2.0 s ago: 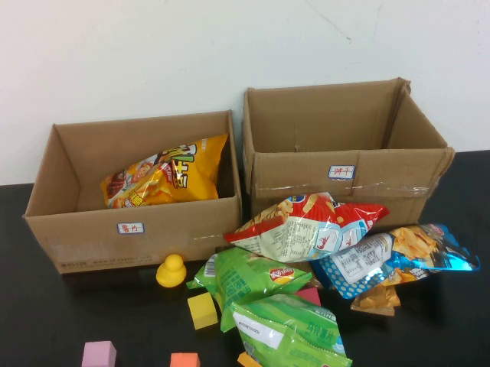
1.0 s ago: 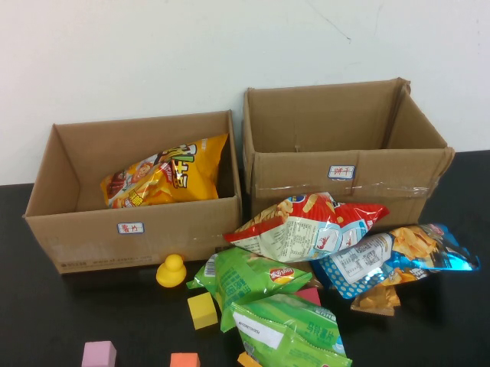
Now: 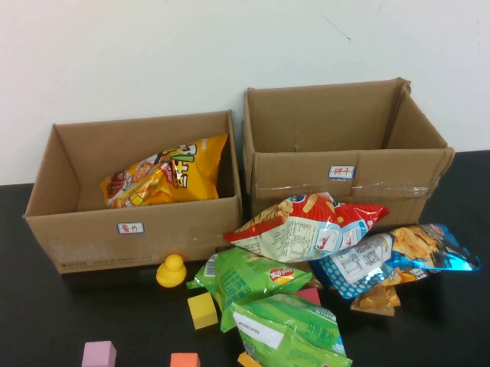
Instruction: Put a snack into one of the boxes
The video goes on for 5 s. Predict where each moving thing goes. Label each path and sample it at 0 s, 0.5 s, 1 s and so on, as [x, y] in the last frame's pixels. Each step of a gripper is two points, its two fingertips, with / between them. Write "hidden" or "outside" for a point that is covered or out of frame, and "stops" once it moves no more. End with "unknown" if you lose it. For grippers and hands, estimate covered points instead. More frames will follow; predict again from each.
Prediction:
green chip bag with white label: [289, 336] [289, 336] [289, 336] [289, 336] [289, 336] [289, 336] [293, 315] [225, 225] [140, 117] [103, 111] [100, 172]
small golden-brown snack packet: hidden hidden hidden hidden hidden hidden [319, 365] [323, 365] [327, 365] stops
green Lay's chip bag: [247, 283] [247, 283] [247, 283] [247, 283] [247, 283] [247, 283] [238, 278] [244, 295] [255, 318] [260, 326] [260, 326]
red snack bag: [305, 227] [305, 227] [305, 227] [305, 227] [305, 227] [305, 227] [307, 228] [302, 231] [295, 235] stops
yellow cube: [202, 310] [202, 310] [202, 310] [202, 310] [202, 310] [202, 310] [199, 310] [200, 319] [202, 331] [203, 336] [203, 336]
dark pink cube: [307, 301] [307, 301] [307, 301] [307, 301] [307, 301] hidden hidden hidden [295, 303] stops
small yellow-orange snack packet: [262, 362] [262, 362] [262, 362] [262, 362] [262, 362] [262, 362] [269, 356] [278, 354] [287, 354] stops
robot's right gripper: outside outside outside outside [401, 310]/[403, 295] [282, 343]/[292, 285] [271, 307]/[273, 300] [228, 151]/[229, 149] [119, 36]/[121, 36] [131, 102]/[138, 100] [188, 86]/[191, 84]

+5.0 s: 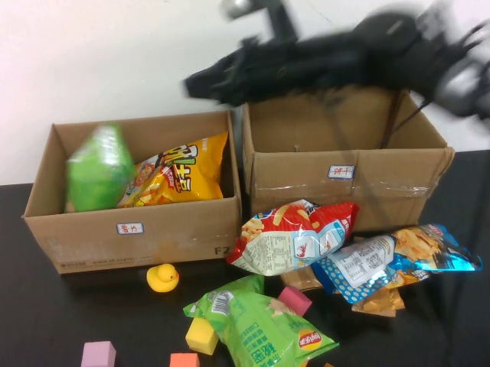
small golden-brown snack packet: [329, 365] [329, 365] [329, 365] [329, 365] hidden hidden [324, 284] [326, 134] hidden hidden hidden
small yellow-orange snack packet: [291, 354] [291, 354] [291, 354] [293, 353] [298, 351] stops
robot's right gripper: [188, 86]/[191, 84] [376, 108]/[377, 107] [419, 303]/[422, 300] outside/[362, 353] outside outside [322, 260]/[337, 240] [336, 105]/[353, 95] [320, 113]/[342, 100] [386, 14]/[386, 14] outside

